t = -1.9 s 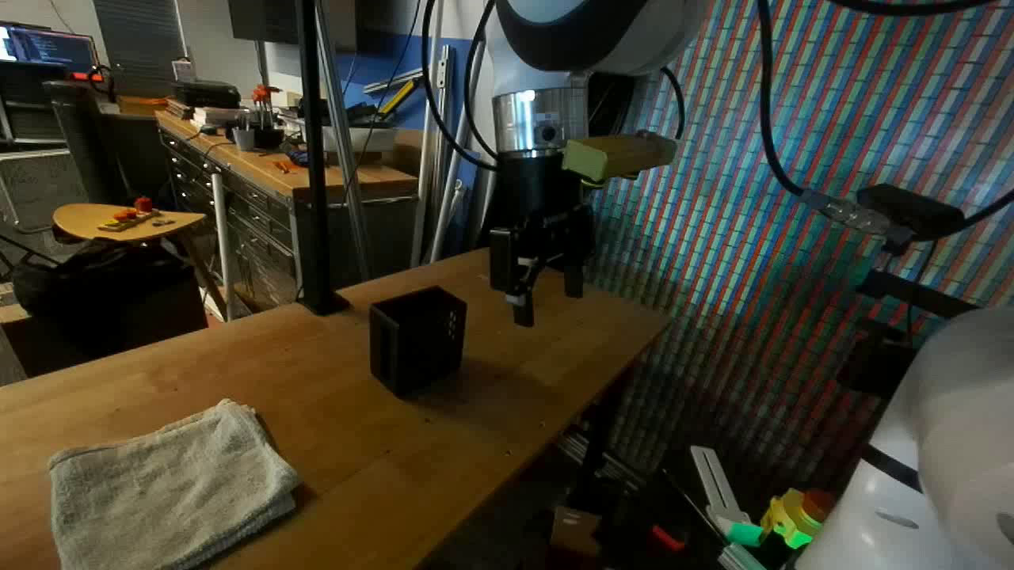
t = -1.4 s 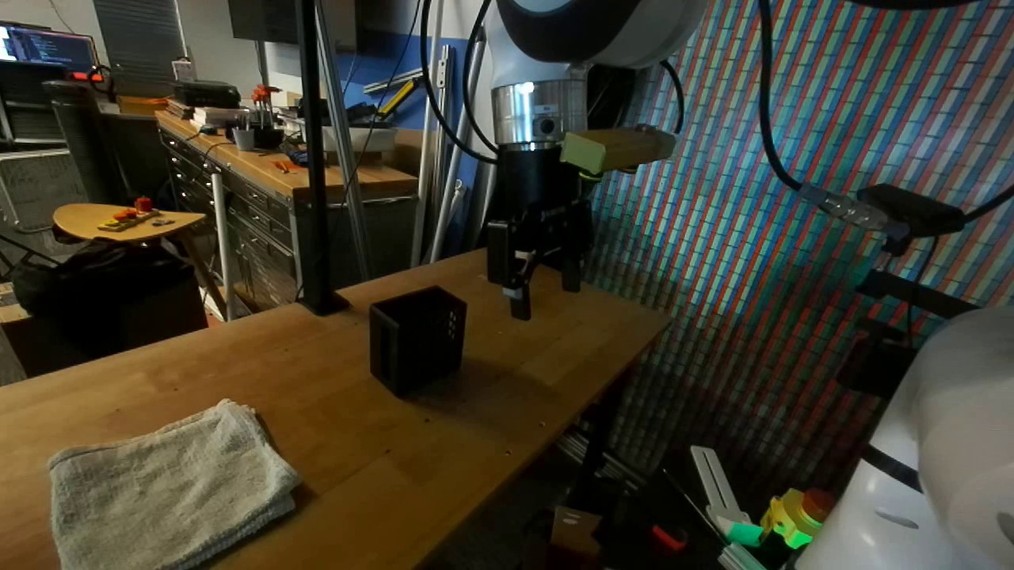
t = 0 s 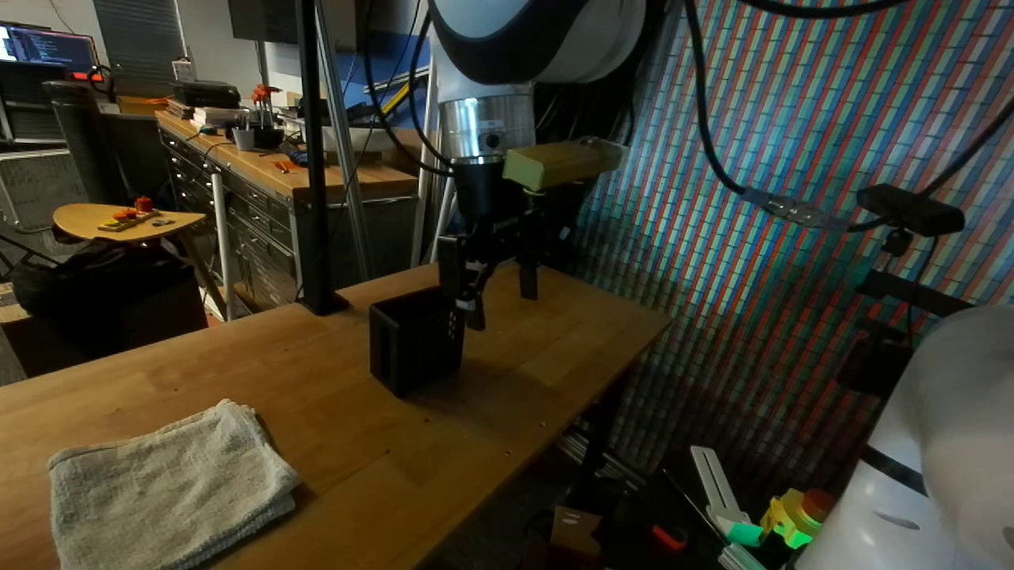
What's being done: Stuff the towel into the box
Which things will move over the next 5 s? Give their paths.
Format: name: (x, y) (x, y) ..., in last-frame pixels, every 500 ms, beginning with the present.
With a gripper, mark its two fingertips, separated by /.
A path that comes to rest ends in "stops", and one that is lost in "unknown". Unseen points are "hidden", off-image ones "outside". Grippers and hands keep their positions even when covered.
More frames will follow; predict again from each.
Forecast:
light grey towel: (168, 488) (168, 488) (168, 488) (168, 488) (168, 488) (168, 488) (168, 488) (173, 491) (169, 506) (174, 514) (247, 451)
gripper: (526, 296)/(478, 325) (406, 293)/(344, 327) (299, 303)/(231, 342) (260, 327)/(189, 367) (236, 352)/(163, 394) (209, 398)/(127, 448) (207, 447)/(121, 499) (213, 470)/(140, 519) (189, 511)/(161, 532) (188, 528)/(180, 535) (255, 439)/(247, 445)

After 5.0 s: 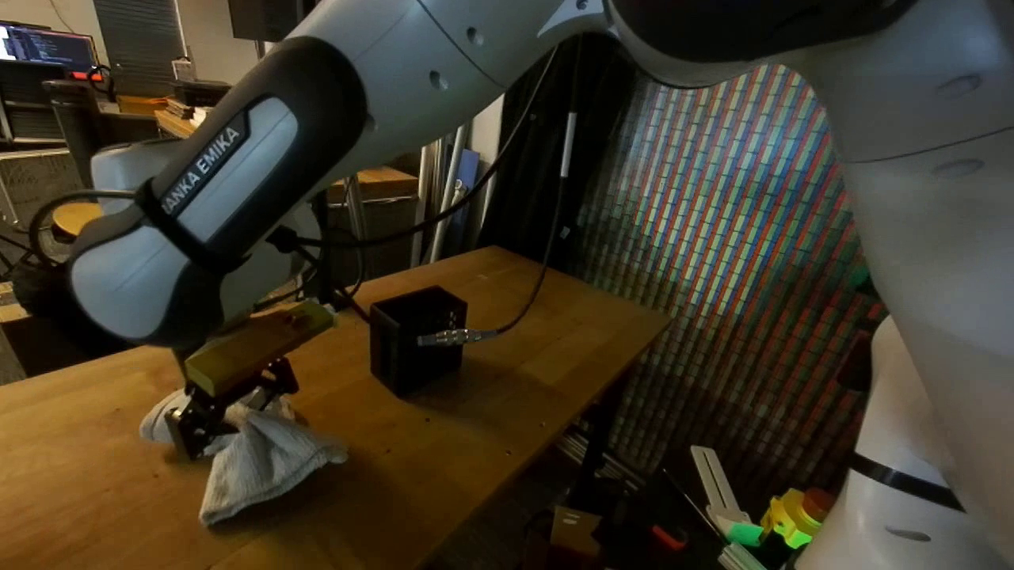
light grey towel: (247, 451) (318, 365) (367, 325) (413, 289) (412, 298) (407, 295) (404, 293) (404, 296) (401, 301) (388, 307) (385, 309)
black perforated box: (417, 340) (417, 340) (417, 340) (417, 340) (417, 340) (414, 338) (412, 337) (407, 341) (402, 345) (391, 355) (391, 355)
gripper: (255, 439)/(247, 445) (328, 354)/(322, 358) (383, 296)/(378, 299) (421, 280)/(417, 283) (418, 297)/(413, 299) (409, 314)/(404, 316) (404, 320)/(399, 321) (404, 328)/(398, 330) (410, 328)/(381, 339) (412, 322)/(371, 344) (414, 312)/(383, 331)

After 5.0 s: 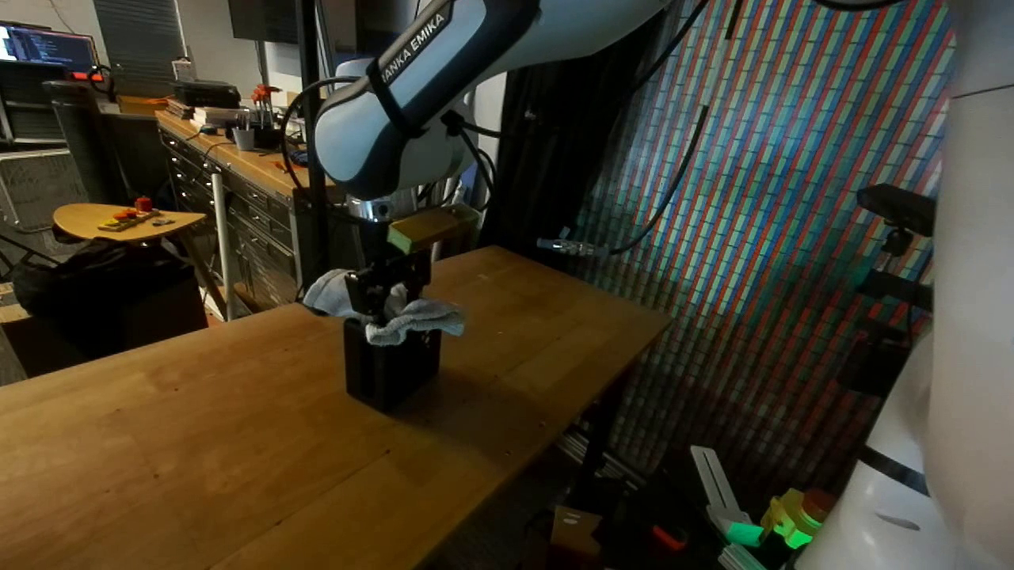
light grey towel: (385, 309) (386, 310) (387, 310) (388, 310) (388, 310) (386, 312) (376, 321) (368, 330) stops
gripper: (414, 312)/(383, 331) (417, 293)/(386, 313) (416, 284)/(389, 302) (421, 267)/(395, 285) (411, 279)/(406, 283) (411, 297)/(406, 301) (393, 337)/(387, 341) (389, 367)/(384, 370) (387, 371)/(381, 374) (390, 370)/(384, 373) (399, 362)/(393, 366)

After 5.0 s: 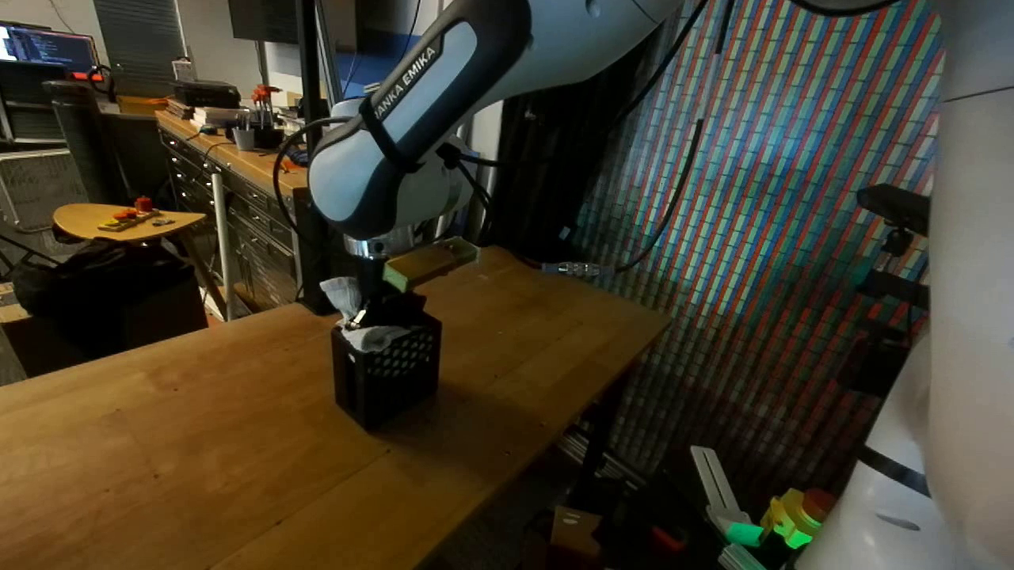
gripper: (399, 362)/(393, 366) (411, 329)/(405, 333) (411, 287)/(406, 291) (388, 258)/(383, 261) (363, 250)/(358, 254) (349, 267)/(345, 271) (351, 262)/(339, 279) (354, 254)/(342, 272) (354, 249)/(342, 267) (354, 263)/(341, 282) (351, 285)/(344, 298)

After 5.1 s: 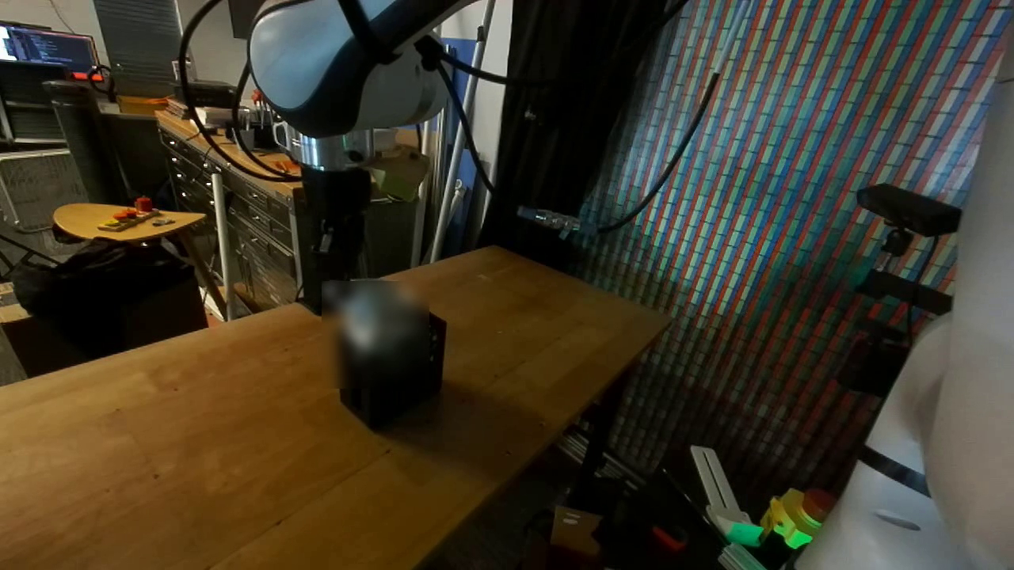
light grey towel: (380, 328) (382, 332) (388, 337) (390, 343) (391, 358) (393, 374) stops
gripper: (351, 288)/(345, 299) (360, 310)/(358, 314) (374, 329)/(372, 334) (374, 343)/(371, 347) (375, 358)/(371, 361) (382, 385)/(377, 388) (378, 399)/(374, 402) (382, 397)/(376, 401) (392, 380)/(381, 389) (387, 378)/(384, 381) (388, 375)/(383, 380)

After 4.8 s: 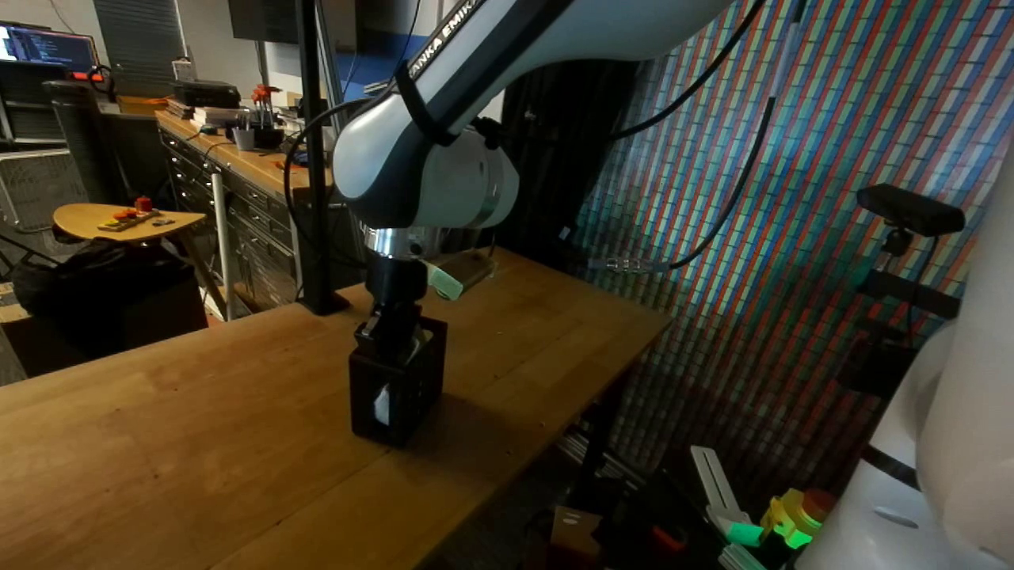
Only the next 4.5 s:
gripper: (387, 377)/(382, 381) (399, 362)/(395, 366) (403, 357)/(399, 361) (410, 369)/(407, 373) (408, 375)/(405, 379) (401, 377)/(398, 381) (397, 381)/(394, 384) (398, 380)/(395, 384) (417, 365)/(414, 369) (439, 321)/(435, 325)

